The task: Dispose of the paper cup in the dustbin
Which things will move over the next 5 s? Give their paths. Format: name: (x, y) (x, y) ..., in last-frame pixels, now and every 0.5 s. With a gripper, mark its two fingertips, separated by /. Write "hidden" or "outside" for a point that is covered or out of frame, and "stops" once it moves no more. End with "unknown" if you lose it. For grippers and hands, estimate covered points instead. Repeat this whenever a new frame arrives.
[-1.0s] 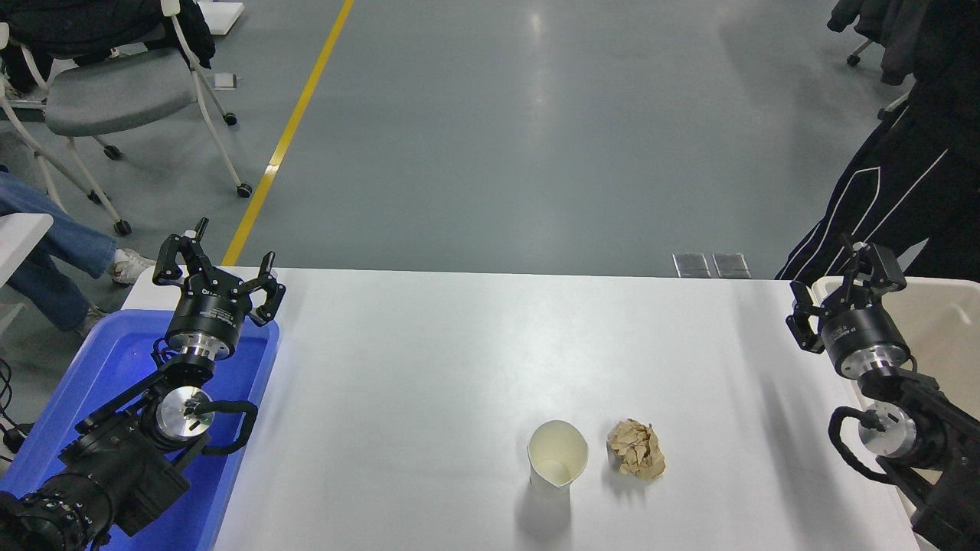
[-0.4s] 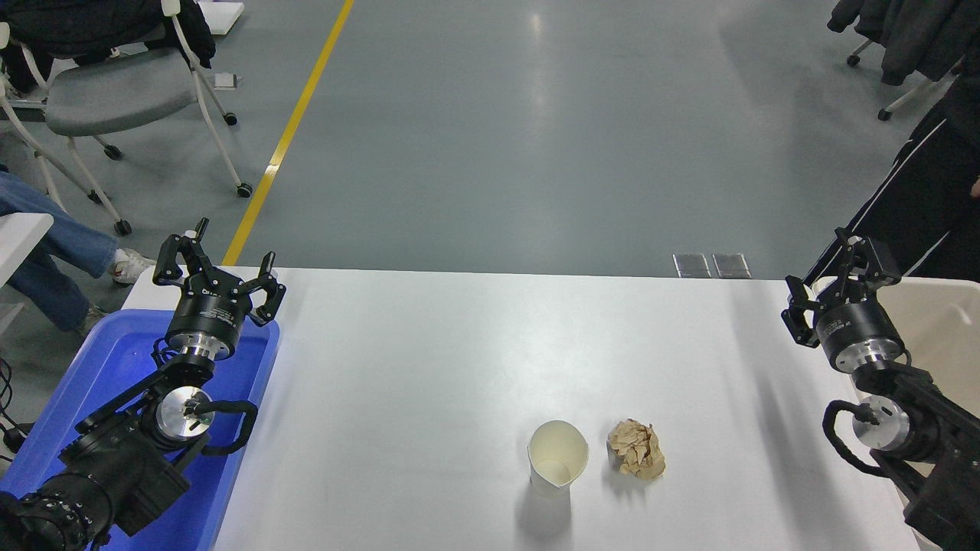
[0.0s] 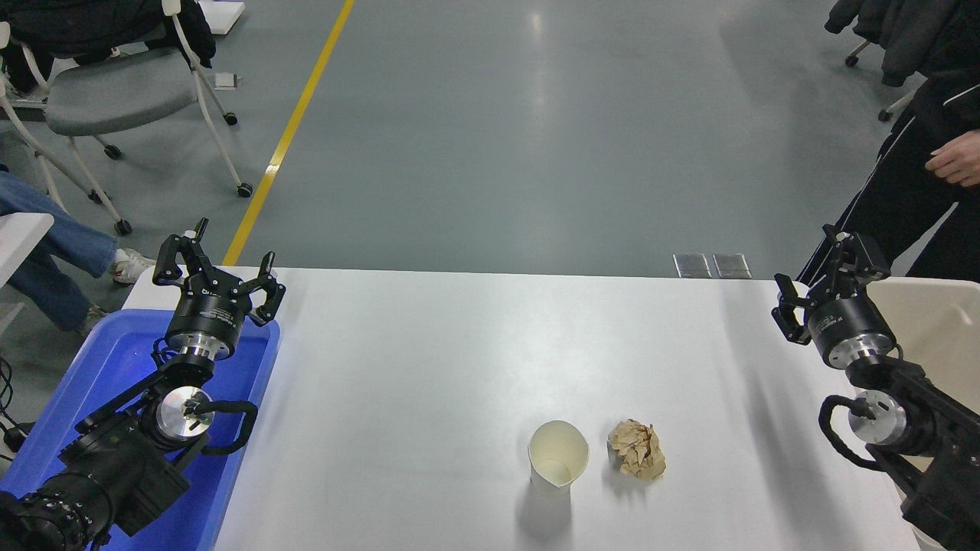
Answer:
white paper cup: (557, 456) (557, 456) (557, 456) (557, 456) (557, 456) (557, 456) (559, 456) (565, 455) (564, 453) (569, 384) (584, 321)
right gripper: (779, 275)/(827, 227) (773, 256)/(795, 195) (731, 274)/(709, 229) (617, 326)/(611, 313) (585, 415)/(569, 404) (565, 456)/(547, 442) (569, 457)/(551, 442) (584, 443)/(569, 429) (582, 439)/(567, 426) (591, 364)/(574, 355) (606, 299)/(591, 292)

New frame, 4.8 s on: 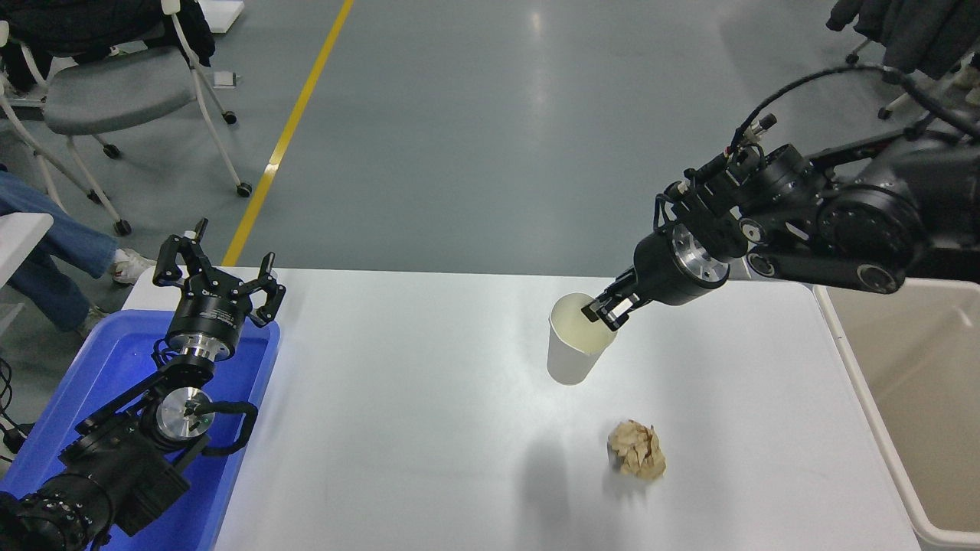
white paper cup: (579, 338) (594, 293) (724, 269) (849, 261) (937, 321) (971, 358) hidden (959, 436) (933, 461) hidden hidden
right gripper: (600, 317)/(585, 309) (615, 270)/(600, 264) (755, 252)/(741, 247) (889, 251)/(877, 248) (972, 309)/(965, 308) outside outside outside outside outside outside

